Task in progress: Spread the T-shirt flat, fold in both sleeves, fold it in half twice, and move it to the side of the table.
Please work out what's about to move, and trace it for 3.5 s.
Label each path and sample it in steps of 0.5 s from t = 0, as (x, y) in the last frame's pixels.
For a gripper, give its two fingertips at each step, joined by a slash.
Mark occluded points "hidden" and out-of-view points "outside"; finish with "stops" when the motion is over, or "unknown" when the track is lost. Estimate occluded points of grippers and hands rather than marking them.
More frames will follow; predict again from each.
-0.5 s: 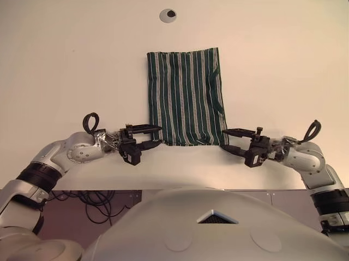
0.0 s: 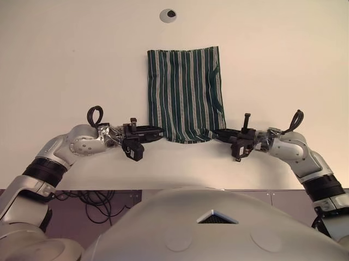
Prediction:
green striped T-shirt: (186, 96) (182, 103) (177, 110) (173, 117) (173, 117) (292, 85) (341, 105) (338, 104)
left gripper: (166, 130)/(164, 136) (156, 122)/(154, 124) (146, 115)/(145, 112) (136, 107)/(136, 100) (104, 29)/(88, 26) (123, 21)/(106, 20) (140, 25)/(123, 23) (139, 26)/(122, 22)
right gripper: (212, 131)/(214, 137) (213, 118)/(217, 119) (214, 104)/(219, 100) (215, 91)/(222, 82) (162, 122)/(170, 104) (265, 51)/(287, 44) (272, 29)/(304, 26) (253, 33)/(284, 27)

